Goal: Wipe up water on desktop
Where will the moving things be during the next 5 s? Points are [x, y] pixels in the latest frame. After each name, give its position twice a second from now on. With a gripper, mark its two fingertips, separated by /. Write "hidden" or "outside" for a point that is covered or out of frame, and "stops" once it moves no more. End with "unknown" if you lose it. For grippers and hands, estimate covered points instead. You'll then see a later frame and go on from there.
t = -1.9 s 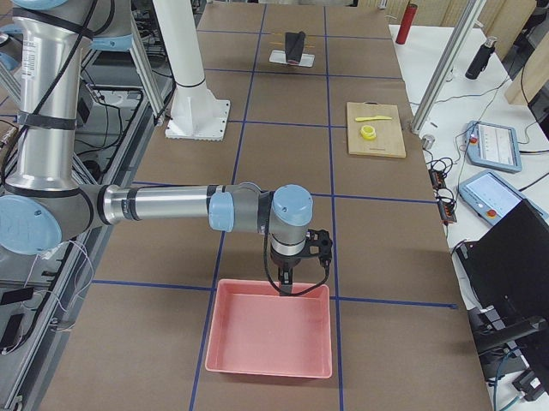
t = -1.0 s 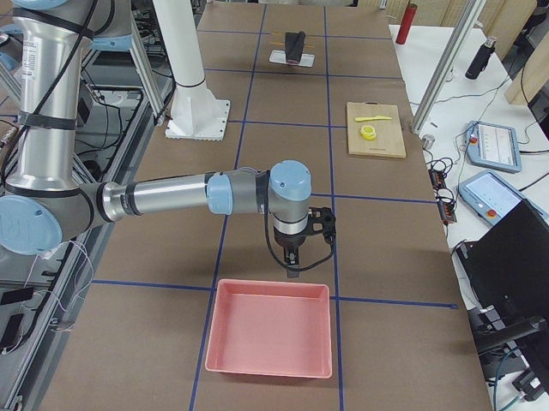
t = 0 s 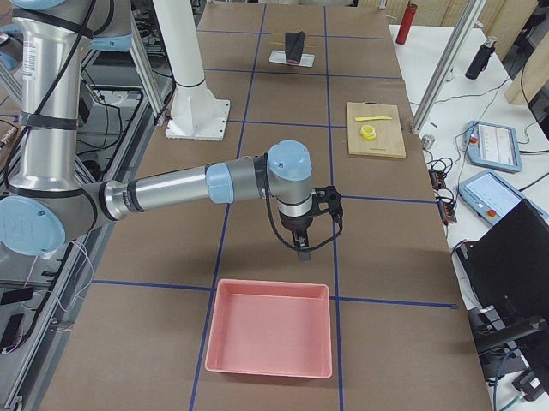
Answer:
robot's left gripper: outside outside outside [309, 17]/[304, 21] [309, 31]/[304, 34] [309, 35]/[304, 37] [308, 36]/[304, 37] [307, 36]/[304, 38] stops

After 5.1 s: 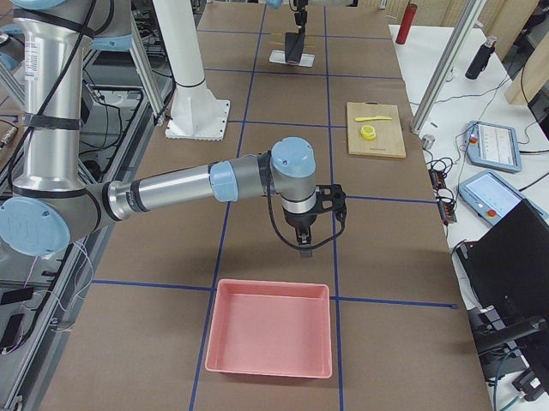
gray and pink cloth: [294, 46] [294, 46] [295, 46] [301, 45] [308, 43] [313, 46] [317, 52] [321, 58] [316, 62] [310, 65] [304, 68]
robot's left gripper: [303, 37]/[301, 38] [303, 37]/[301, 38] [302, 38]/[302, 38] [302, 37]/[302, 37] [310, 34]/[310, 34] [322, 28]/[323, 28] [327, 29]/[327, 29] [326, 42]/[326, 42] [325, 47]/[325, 47] [311, 56]/[311, 56] [307, 57]/[307, 57]
robot's right gripper: [303, 226]/[307, 255] [303, 226]/[307, 255] [303, 226]/[307, 255] [304, 224]/[309, 252] [312, 212]/[322, 239] [321, 182]/[339, 201] [327, 148]/[347, 162] [319, 114]/[339, 123] [306, 97]/[324, 103] [298, 88]/[315, 93] [295, 87]/[312, 92]

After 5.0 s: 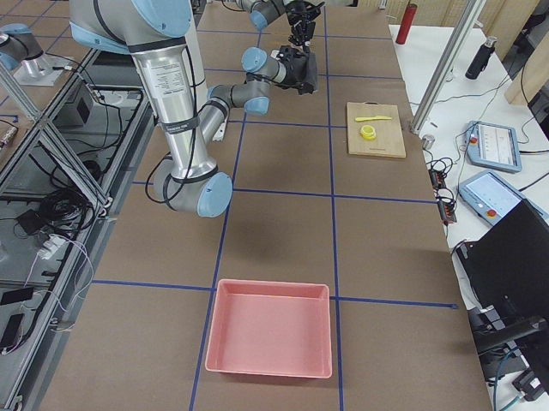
gray and pink cloth: [305, 69] [301, 67] [299, 66] [298, 66] [303, 73] [315, 92] [327, 111] [332, 131] [322, 152] [311, 174] [301, 198]
robot's left gripper: [307, 57]/[307, 57] [303, 55]/[303, 55] [298, 55]/[298, 55] [297, 55]/[298, 55] [296, 57]/[299, 55] [304, 53]/[312, 44] [316, 43]/[316, 42] [322, 18]/[318, 24] outside/[311, 8] outside outside
robot's right gripper: [295, 87]/[312, 92] [300, 88]/[312, 91] [302, 89]/[312, 92] [308, 92]/[308, 92] [311, 92]/[312, 92] [326, 92]/[326, 92] [341, 104]/[342, 104] [341, 124]/[341, 124] [334, 140]/[334, 141] [320, 163]/[321, 163] [302, 193]/[302, 194]

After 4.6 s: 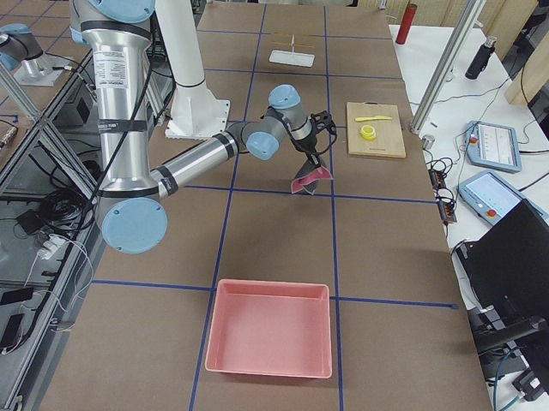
gray and pink cloth: [310, 177] [299, 201] [293, 211] [296, 190] [295, 169] [292, 185] [290, 201] [285, 219] [278, 228] [273, 194] [269, 159]
robot's right gripper: [318, 167]/[318, 167] [299, 199]/[299, 200] [294, 232]/[294, 232] [312, 198]/[312, 198] [300, 152]/[300, 153] [294, 149]/[294, 149] [284, 192]/[284, 192] [272, 241]/[273, 241] [277, 239]/[278, 239] [280, 185]/[281, 185] [270, 139]/[270, 139]

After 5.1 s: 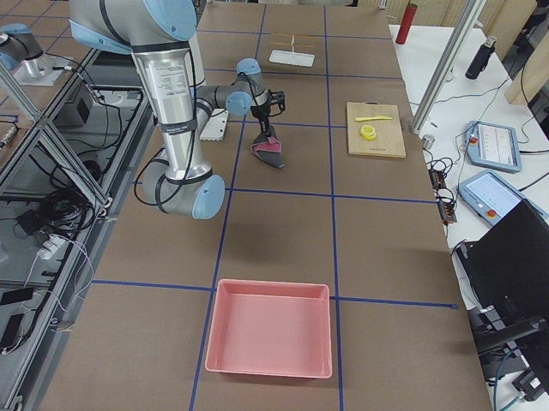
gray and pink cloth: [268, 150] [270, 158] [270, 190] [269, 213] [267, 192] [266, 171] [267, 142] [279, 134] [295, 142] [298, 171] [291, 204]
robot's right gripper: [269, 137]/[269, 137] [268, 158]/[268, 158] [261, 204]/[261, 204] [255, 239]/[255, 240] [265, 218]/[265, 219] [265, 163]/[266, 163] [265, 122]/[265, 123] [279, 121]/[279, 121] [295, 130]/[295, 130] [304, 153]/[304, 153] [292, 198]/[292, 198]

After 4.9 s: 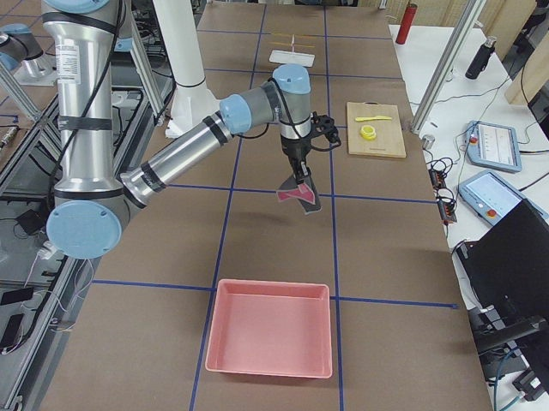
gray and pink cloth: [300, 193] [269, 232] [238, 272] [226, 298] [234, 311] [241, 324] [244, 332] stops
robot's right gripper: [300, 182]/[300, 182] [269, 237]/[269, 238] [229, 277]/[230, 277] [219, 295]/[219, 296] [233, 330]/[233, 331] [230, 335]/[231, 336] [235, 321]/[237, 329] [263, 284]/[263, 314] [284, 250]/[283, 280] [285, 245]/[284, 275] [286, 244]/[284, 274]

